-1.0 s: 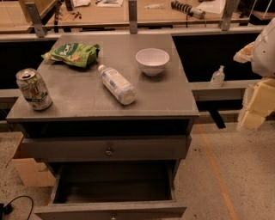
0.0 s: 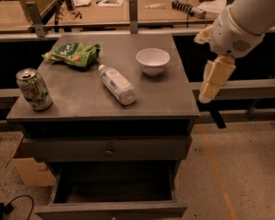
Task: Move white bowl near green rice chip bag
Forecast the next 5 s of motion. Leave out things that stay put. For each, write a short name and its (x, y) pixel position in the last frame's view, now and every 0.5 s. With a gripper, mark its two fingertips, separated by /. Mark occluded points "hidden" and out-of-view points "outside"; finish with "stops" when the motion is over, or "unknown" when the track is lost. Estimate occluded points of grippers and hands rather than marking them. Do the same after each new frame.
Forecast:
white bowl: (153, 61) (153, 61) (153, 61) (153, 61) (153, 61) (149, 61) (137, 59) (126, 57) (113, 54) (106, 50) (104, 52)
robot gripper: (195, 40)/(204, 101) (177, 42)/(184, 93) (174, 45)/(180, 92) (161, 44)/(170, 87) (152, 51)/(160, 84) (145, 58)/(150, 81) (137, 58)/(142, 74) (130, 59)/(134, 68) (121, 55)/(125, 64) (114, 53)/(118, 60) (108, 52)/(116, 64)

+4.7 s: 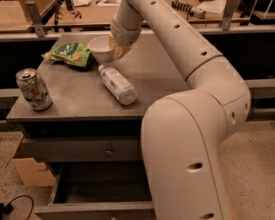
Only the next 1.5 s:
white bowl: (104, 49) (104, 54) stops
robot gripper: (112, 52)/(116, 59) (106, 52)/(116, 66) (99, 44)/(123, 73) (119, 17)/(143, 59)

